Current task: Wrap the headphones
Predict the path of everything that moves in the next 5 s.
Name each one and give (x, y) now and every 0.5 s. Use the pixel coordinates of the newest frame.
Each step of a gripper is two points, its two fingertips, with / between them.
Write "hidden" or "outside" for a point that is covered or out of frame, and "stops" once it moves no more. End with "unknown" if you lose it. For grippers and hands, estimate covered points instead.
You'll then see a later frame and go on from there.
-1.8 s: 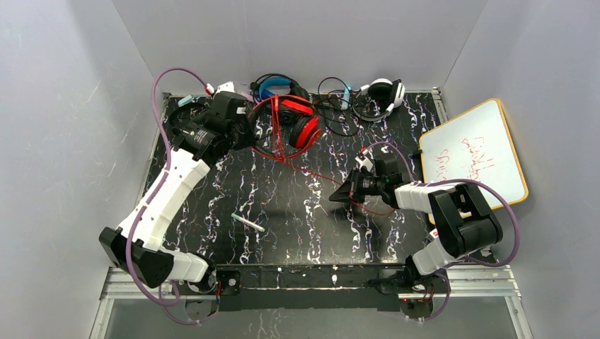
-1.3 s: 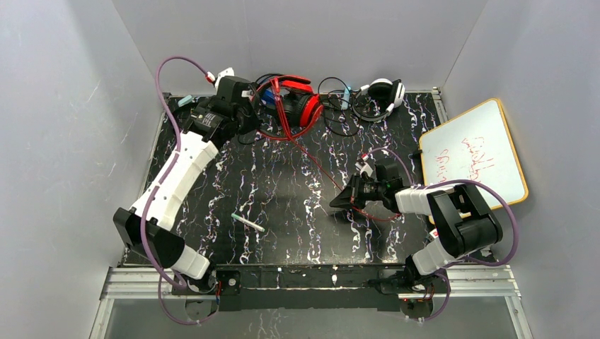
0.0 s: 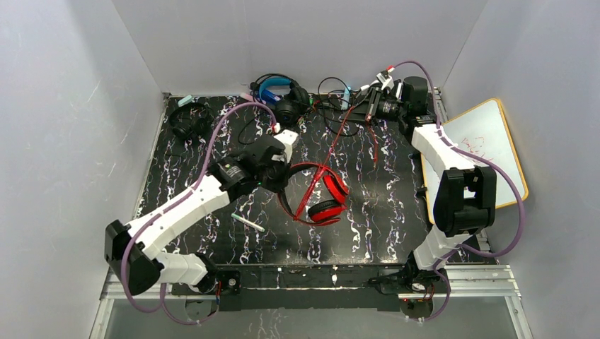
red headphones: (313, 193) (312, 180) (312, 159) (314, 140) (317, 133) (320, 131) (321, 151) (321, 174) (315, 177) (306, 170) (308, 157)
robot's left gripper: (287, 182)/(288, 183) (279, 170)/(280, 170) (288, 158)/(289, 158) (285, 147)/(286, 146) (289, 142)/(290, 141) (292, 144)/(293, 143) (300, 157)/(301, 157) (303, 175)/(303, 175) (291, 180)/(292, 180) (279, 176)/(279, 176) (280, 167)/(281, 166)
robot's right gripper: (342, 116)/(342, 116) (343, 127)/(343, 127) (342, 134)/(342, 134) (327, 174)/(327, 174) (323, 203)/(323, 203) (318, 202)/(318, 202) (314, 196)/(314, 196) (316, 193)/(317, 192) (319, 200)/(320, 200) (319, 204)/(324, 207) (317, 204)/(329, 209)

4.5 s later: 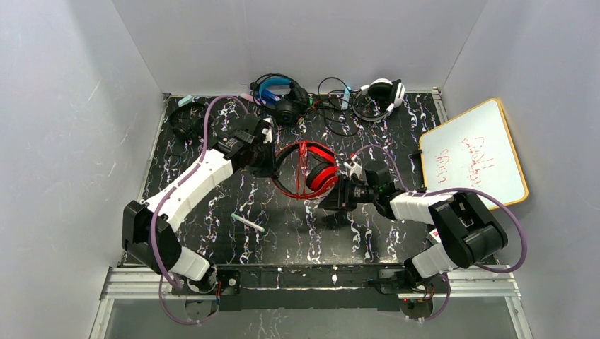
red headphones: (306, 169) (308, 156) (310, 145) (310, 143) (312, 145) (313, 145) (314, 145) (316, 147) (319, 155) (317, 171) (315, 175)
robot's left gripper: (279, 175)/(280, 175) (281, 166)/(282, 165) (284, 153)/(285, 153) (283, 154)/(284, 154) (286, 157)/(287, 157) (287, 157)/(288, 156) (288, 157)/(289, 157) (288, 159)/(289, 158) (293, 166)/(294, 166) (292, 184)/(293, 183) (293, 188)/(294, 188)
robot's right gripper: (319, 205)/(325, 207) (318, 204)/(329, 208) (319, 207)/(332, 212) (321, 199)/(329, 205) (322, 193)/(329, 190) (312, 206)/(318, 192) (302, 202)/(306, 191) (306, 202)/(306, 201) (314, 203)/(314, 203) stops

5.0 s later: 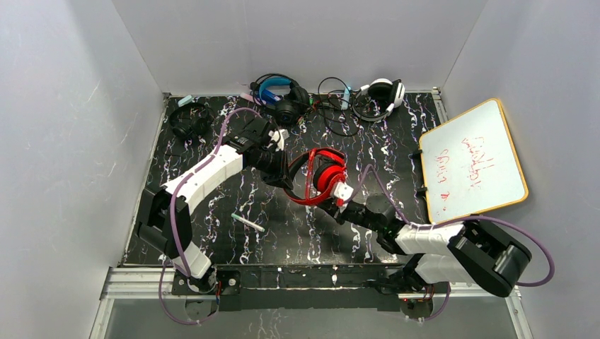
red headphones: (315, 175) (310, 183) (302, 190) (306, 186) (308, 177) (306, 162) (291, 142) (293, 142) (297, 132) (302, 121) (306, 116)
robot's left gripper: (293, 188)/(294, 188) (285, 192)/(286, 192) (277, 196)/(278, 196) (282, 191)/(283, 191) (283, 186)/(284, 186) (280, 167)/(281, 166) (263, 150)/(264, 150) (266, 154)/(267, 154) (273, 142)/(274, 142) (282, 134)/(282, 134) (285, 130)/(286, 130)
robot's right gripper: (317, 202)/(317, 202) (309, 211)/(309, 211) (309, 205)/(309, 205) (305, 223)/(310, 200) (308, 235)/(318, 208) (310, 241)/(323, 218) (323, 209)/(337, 211) (316, 186)/(320, 210) (314, 168)/(313, 196) (309, 160)/(306, 187) (305, 156)/(303, 181)

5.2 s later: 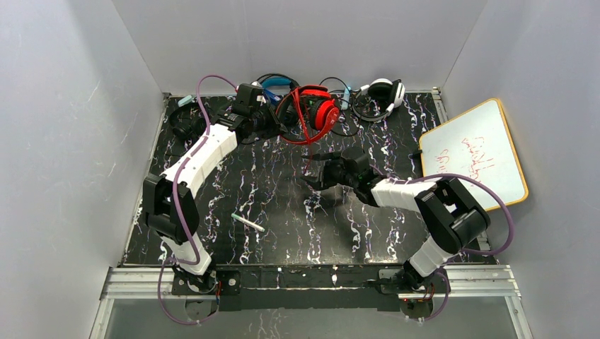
red headphones: (307, 115) (307, 122) (310, 137) (320, 169) (322, 191) (320, 209) (313, 218) (311, 216) (310, 214) stops
robot's left gripper: (286, 130)/(287, 129) (286, 134)/(287, 134) (291, 149)/(291, 149) (299, 177)/(300, 177) (298, 188)/(299, 188) (298, 197)/(299, 197) (296, 198)/(297, 198) (297, 196)/(298, 198) (290, 196)/(291, 197) (288, 189)/(294, 196) (276, 174)/(291, 191)
robot's right gripper: (304, 156)/(302, 176) (306, 162)/(305, 166) (311, 162)/(311, 162) (311, 170)/(311, 170) (321, 186)/(321, 186) (325, 205)/(325, 205) (320, 208)/(320, 208) (325, 202)/(327, 202) (334, 190)/(343, 192) (333, 185)/(346, 188) (337, 184)/(352, 186)

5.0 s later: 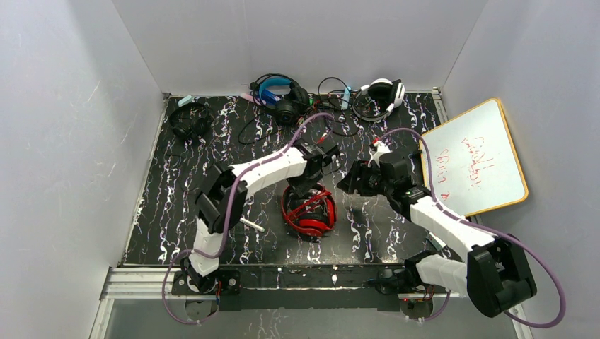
red headphones: (309, 210) (309, 210) (309, 211) (304, 214) (276, 218) (241, 222) (241, 222) (241, 222) (239, 221) (235, 219) (231, 212)
white marker pen: (248, 223) (248, 223) (248, 223) hidden hidden (216, 231) stops
robot's left gripper: (276, 172)/(291, 188) (289, 167)/(311, 172) (334, 189)/(352, 192) (332, 204)/(346, 207) (294, 211)/(304, 218) (239, 195)/(252, 197) (244, 180)/(267, 182) (245, 211)/(273, 212) (243, 214)/(269, 215) (252, 214)/(262, 214) (246, 206)/(253, 207)
robot's right gripper: (338, 184)/(353, 185) (350, 173)/(368, 175) (380, 165)/(400, 174) (389, 161)/(409, 170) (387, 161)/(406, 170) (381, 162)/(400, 170) (380, 163)/(398, 172) (376, 166)/(394, 174) (373, 166)/(391, 173) stops

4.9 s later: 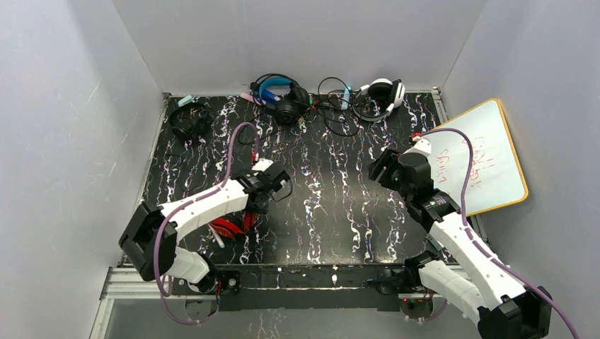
red headphones: (232, 214) (225, 199) (217, 195) (202, 192) (198, 190) stops
black and blue headphones: (281, 99) (281, 99) (281, 99) (281, 99) (281, 99) (281, 99) (282, 100) (283, 101) (284, 102) (282, 105) (293, 141)
robot's left gripper: (248, 208)/(255, 209) (239, 196)/(244, 197) (229, 194)/(234, 196) (199, 183)/(226, 189) (197, 142)/(225, 137) (217, 125)/(241, 116) (246, 118)/(263, 105) (251, 118)/(265, 103) (254, 104)/(265, 86) (265, 106)/(270, 99) (263, 138)/(267, 133)
robot's right gripper: (369, 165)/(387, 172) (369, 165)/(387, 173) (365, 162)/(383, 169) (363, 160)/(380, 166) (362, 160)/(380, 166) (357, 160)/(375, 165) (354, 161)/(372, 164) (354, 159)/(372, 163) (353, 160)/(371, 163) stops

